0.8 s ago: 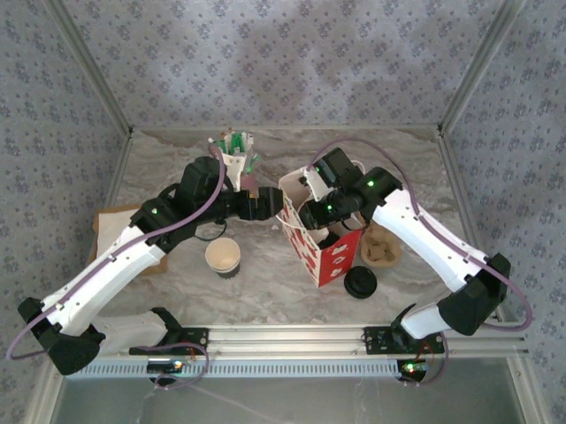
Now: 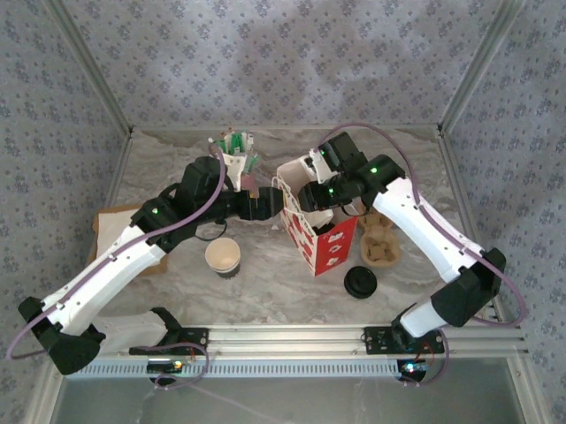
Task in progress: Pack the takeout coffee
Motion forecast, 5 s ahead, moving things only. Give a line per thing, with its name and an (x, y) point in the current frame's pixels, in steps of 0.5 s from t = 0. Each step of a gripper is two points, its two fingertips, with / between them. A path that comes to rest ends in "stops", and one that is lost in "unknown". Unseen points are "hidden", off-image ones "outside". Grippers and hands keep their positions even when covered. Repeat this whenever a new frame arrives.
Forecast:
robot's left gripper: (253, 195)/(282, 197) (254, 195)/(283, 197) (254, 195)/(283, 197) (255, 196)/(284, 197) (255, 196)/(284, 198) (256, 196)/(285, 198) (257, 178)/(286, 181) (230, 174)/(256, 182) (203, 194)/(230, 200) (205, 205)/(236, 206) (171, 197)/(204, 185)
robot's right gripper: (303, 203)/(316, 200) (311, 195)/(312, 195) (305, 210)/(306, 210) (299, 211)/(311, 208) (303, 201)/(316, 198) (302, 198)/(308, 197) (303, 189)/(313, 187) (316, 180)/(335, 175) (345, 206)/(376, 193) (351, 214)/(384, 202) (380, 181)/(416, 186)

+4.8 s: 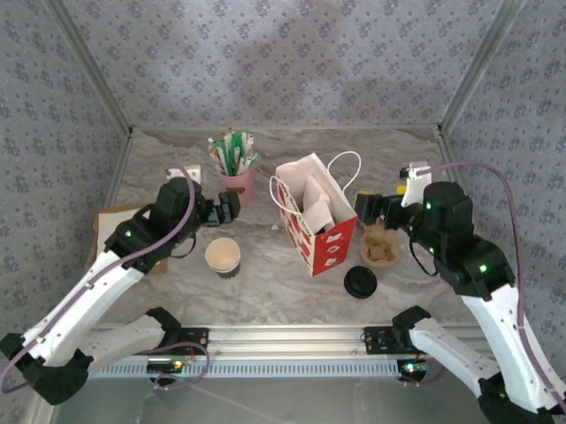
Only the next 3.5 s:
robot's left gripper: (197, 200)/(232, 196) (155, 208)/(185, 192) (154, 208)/(186, 200) (157, 203)/(189, 200) (157, 207)/(188, 205) (157, 205)/(188, 201) stops
robot's right gripper: (360, 193)/(396, 190) (404, 185)/(435, 199) (413, 198)/(442, 214) (412, 200)/(440, 217) (401, 192)/(432, 203) (385, 204)/(417, 209) (387, 202)/(418, 207) (386, 199)/(417, 204)

